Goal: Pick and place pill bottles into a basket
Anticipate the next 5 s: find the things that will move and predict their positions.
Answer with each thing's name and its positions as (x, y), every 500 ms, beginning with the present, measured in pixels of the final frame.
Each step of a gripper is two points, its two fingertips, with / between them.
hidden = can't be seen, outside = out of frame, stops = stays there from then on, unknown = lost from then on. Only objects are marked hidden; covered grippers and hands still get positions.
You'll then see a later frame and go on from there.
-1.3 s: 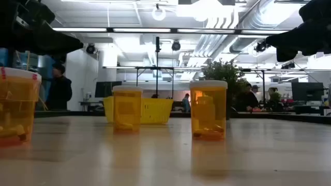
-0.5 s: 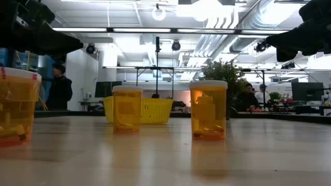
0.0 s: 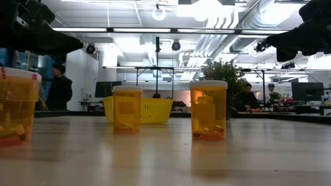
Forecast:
robot's left gripper: (82, 46)/(78, 42) (82, 46)/(78, 42) (82, 46)/(78, 42) (82, 46)/(78, 42) (82, 45)/(78, 42) (83, 43)/(79, 39) (82, 45)/(79, 41) (83, 43)/(79, 39) (87, 23)/(73, 7) (90, 17)/(77, 1) (90, 18)/(76, 3)
robot's right gripper: (267, 39)/(267, 39) (267, 39)/(267, 39) (267, 39)/(267, 39) (267, 39)/(267, 39) (267, 39)/(267, 39) (267, 39)/(267, 39) (267, 41)/(267, 41) (267, 21)/(267, 21) (263, 16)/(255, 26) (236, 9)/(234, 23) outside/(223, 20)

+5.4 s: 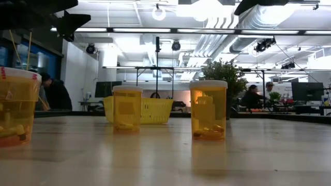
robot's left gripper: (90, 18)/(76, 3) (90, 19)/(76, 3) (90, 25)/(76, 10) stops
robot's right gripper: outside/(235, 14) outside/(234, 3) outside/(227, 30) (183, 35)/(204, 52) (167, 35)/(189, 51) (176, 40)/(202, 60) (179, 59)/(207, 75) (184, 76)/(210, 87) (186, 85)/(209, 92) (183, 83)/(204, 85) (183, 54)/(205, 60)

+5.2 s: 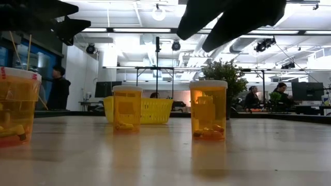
amber pill bottle with white cap: (208, 110) (209, 110) (210, 110) (210, 110) (210, 110) (210, 110) (210, 110) (211, 110) (208, 109) (193, 81) (176, 67)
robot's right gripper: (180, 38)/(202, 50) (204, 68)/(219, 68) (197, 81)/(214, 76) (192, 99)/(211, 92) (194, 107)/(212, 100) (193, 110)/(211, 104) (198, 115)/(213, 109) (201, 114)/(211, 110) (197, 113)/(208, 108) (184, 84)/(196, 85) (166, 74)/(177, 76)

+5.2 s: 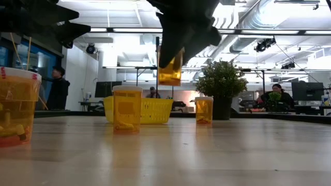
amber pill bottle with white cap: (170, 66) (157, 67) (153, 73) (154, 82) (154, 90) (154, 96) (153, 102) (152, 108) stops
robot's right gripper: (161, 67)/(172, 70) (148, 68)/(157, 71) (146, 74)/(154, 77) (148, 81)/(155, 84) (147, 91)/(155, 94) (147, 95)/(155, 97) (149, 96)/(157, 98) (148, 96)/(158, 98) (148, 88)/(157, 90) (145, 59)/(154, 57) (142, 18)/(153, 18)

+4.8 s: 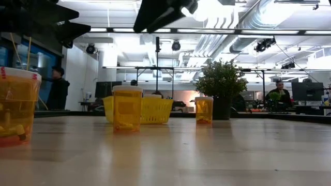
robot's right gripper: (137, 30)/(148, 30) outside/(107, 4) outside (62, 13)/(65, 21) (159, 19)/(162, 23) (177, 26)/(180, 30) (182, 51)/(193, 56) (201, 66)/(214, 70) (205, 92)/(218, 93) (203, 109)/(215, 109) (195, 113)/(208, 112)

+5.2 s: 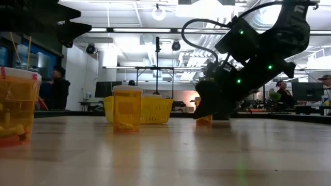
amber pill bottle with white cap: (204, 111) (204, 111) (205, 111) (200, 105) (193, 92) (176, 68) (155, 60) (143, 71) (130, 82) (128, 87) (127, 92)
robot's right gripper: (192, 117)/(205, 117) (192, 117)/(205, 116) (193, 116)/(203, 116) (194, 116)/(202, 116) (183, 95)/(190, 98) (160, 63)/(167, 67) (141, 65)/(149, 69) (121, 78)/(129, 82) (117, 90)/(125, 93) stops

